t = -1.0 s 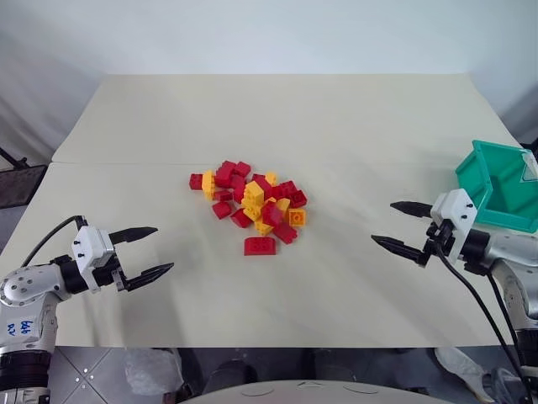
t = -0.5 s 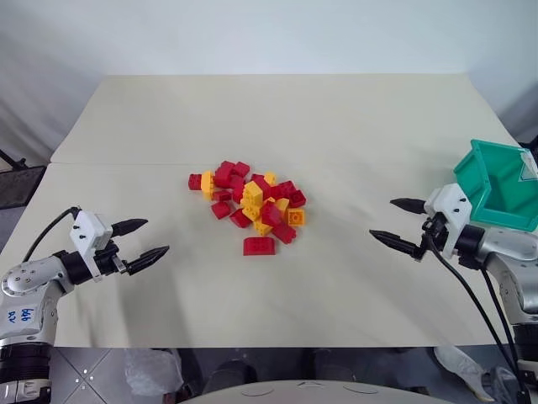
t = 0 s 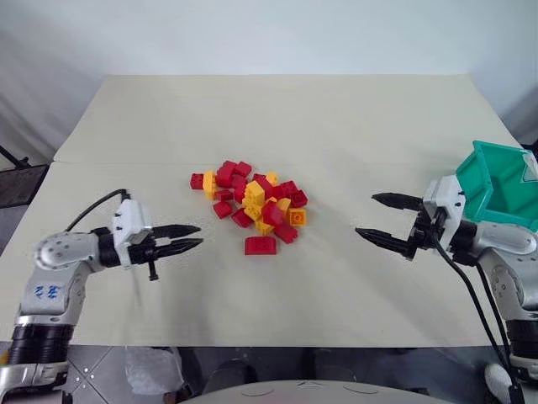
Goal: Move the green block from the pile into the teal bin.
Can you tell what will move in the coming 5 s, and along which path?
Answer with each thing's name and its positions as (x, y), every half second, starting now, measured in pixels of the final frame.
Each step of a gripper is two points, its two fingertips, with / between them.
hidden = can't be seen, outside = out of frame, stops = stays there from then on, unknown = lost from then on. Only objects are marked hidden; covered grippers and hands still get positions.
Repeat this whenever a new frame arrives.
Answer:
green block: hidden hidden (265, 206) (268, 211) (273, 219) (277, 226) (277, 226) (276, 225) (285, 225) (316, 221) (342, 225)
long red block: (260, 246) (264, 244) (264, 244) (264, 246) (264, 249) (261, 252) (263, 252) (263, 250) (252, 258) stops
yellow block: (263, 225) (267, 224) (272, 221) (276, 226) (282, 235) (284, 242) (287, 242) (292, 243) (293, 244) stops
red block: (285, 232) (290, 231) (290, 231) (295, 235) (303, 242) (307, 247) (309, 247) (314, 249) (316, 249) stops
small red block: (262, 185) (267, 184) (268, 160) (275, 149) (273, 148) (266, 146) (270, 146) (269, 146) (268, 146) (271, 146) (272, 146)
small yellow block: (271, 178) (276, 178) (274, 154) (281, 152) (279, 151) (272, 151) (276, 151) (275, 151) (274, 150) (276, 150) (278, 150)
long yellow block: (250, 208) (256, 207) (252, 194) (251, 188) (250, 188) (245, 189) (248, 189) (247, 189) (245, 189) hidden (250, 189)
wide yellow block: (254, 193) (259, 192) (286, 182) (292, 180) (292, 180) (288, 180) (290, 180) stops
red block: (272, 214) (276, 213) (283, 203) (288, 206) (295, 215) (297, 222) (299, 222) (300, 222) (299, 222) hidden hidden
left gripper: (201, 229)/(203, 241) (272, 226)/(274, 231) (260, 189)/(263, 192) (252, 190)/(256, 197) (233, 198)/(240, 214) (203, 203)/(214, 233) (235, 197)/(247, 231) (270, 205)/(273, 236) (292, 213)/(295, 239) (323, 211)/(327, 234) (347, 215)/(355, 241)
right gripper: (372, 196)/(355, 229) (364, 195)/(345, 226) (368, 194)/(346, 223) (368, 190)/(346, 220) (367, 189)/(345, 219) (363, 189)/(343, 221) (364, 188)/(343, 218) (372, 191)/(348, 220) (383, 191)/(358, 220) (398, 186)/(371, 215) (413, 179)/(384, 208)

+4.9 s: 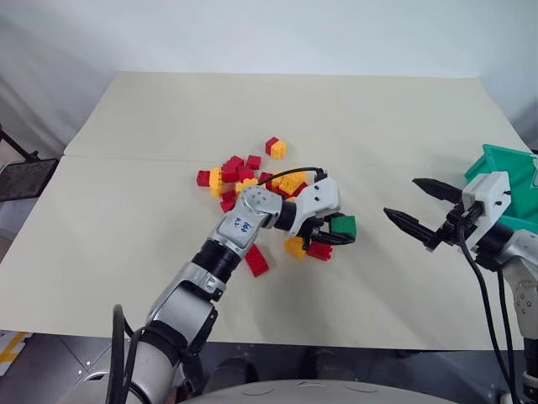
green block: (343, 227) (340, 215) hidden (330, 210) (330, 210) (324, 210) (327, 210) (326, 209) (388, 190) (494, 161) (525, 167)
left gripper: (348, 217)/(355, 241) (345, 205)/(355, 241) (337, 196)/(346, 241) (338, 185)/(344, 225) (251, 191)/(257, 226) (222, 199)/(230, 238) (214, 206)/(224, 246) (214, 207)/(226, 247) (252, 195)/(267, 233) (310, 178)/(325, 214) (339, 167)/(354, 202)
right gripper: (412, 180)/(383, 209) (419, 175)/(388, 203) (419, 170)/(388, 198) (417, 173)/(386, 200) (421, 190)/(395, 221) (413, 191)/(390, 221) (361, 196)/(342, 220) (332, 200)/(316, 221) (391, 185)/(375, 199) (495, 158)/(478, 168) (521, 155)/(506, 166)

